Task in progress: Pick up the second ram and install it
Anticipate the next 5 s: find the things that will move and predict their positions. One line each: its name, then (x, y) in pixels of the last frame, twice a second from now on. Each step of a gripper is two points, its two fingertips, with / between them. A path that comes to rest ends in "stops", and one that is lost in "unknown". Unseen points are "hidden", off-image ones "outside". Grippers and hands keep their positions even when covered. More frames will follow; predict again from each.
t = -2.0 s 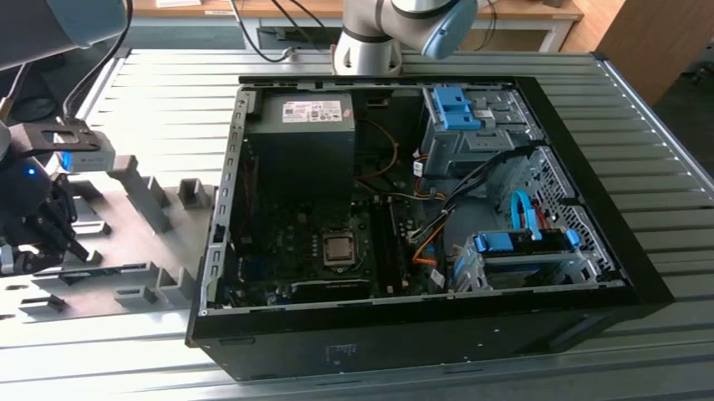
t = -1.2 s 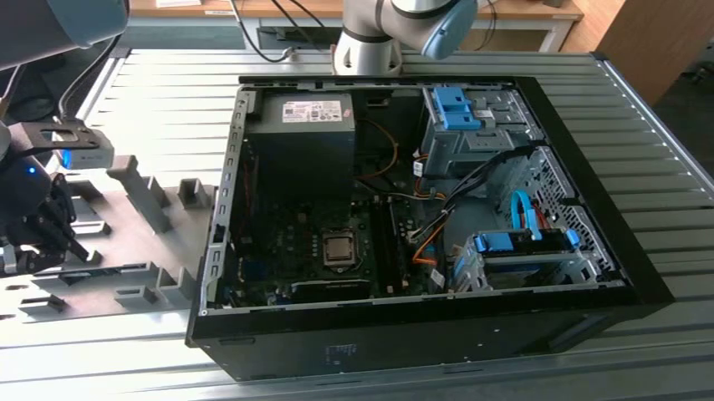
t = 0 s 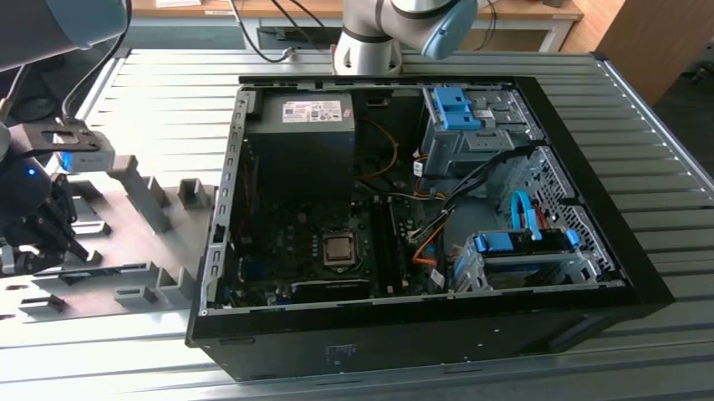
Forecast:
gripper: (101, 264)/(101, 265) (102, 264)/(101, 264) (102, 264)/(102, 264) (102, 264)/(102, 264) (103, 262)/(101, 267) (105, 256)/(99, 273) (106, 254)/(99, 273) (108, 257)/(102, 275) (111, 259)/(105, 278) (114, 262)/(109, 280) (117, 265)/(112, 283)

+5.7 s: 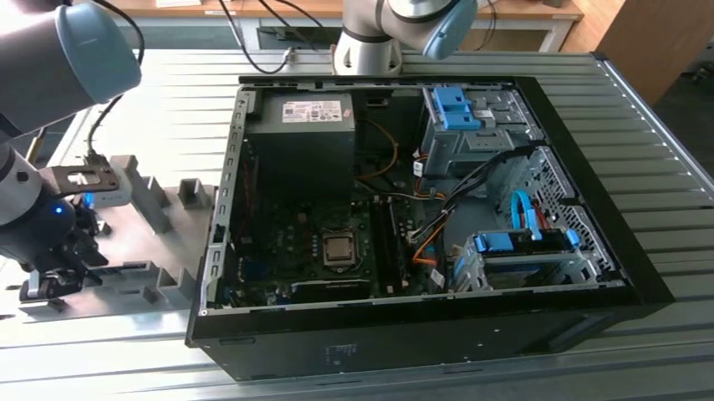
gripper: (121, 268)/(117, 286) (121, 268)/(117, 286) (120, 272)/(118, 282) (119, 276)/(119, 279) (119, 276)/(119, 278) (119, 275)/(119, 278) (119, 275)/(118, 278) (116, 273)/(116, 276) (113, 271)/(113, 274) stops

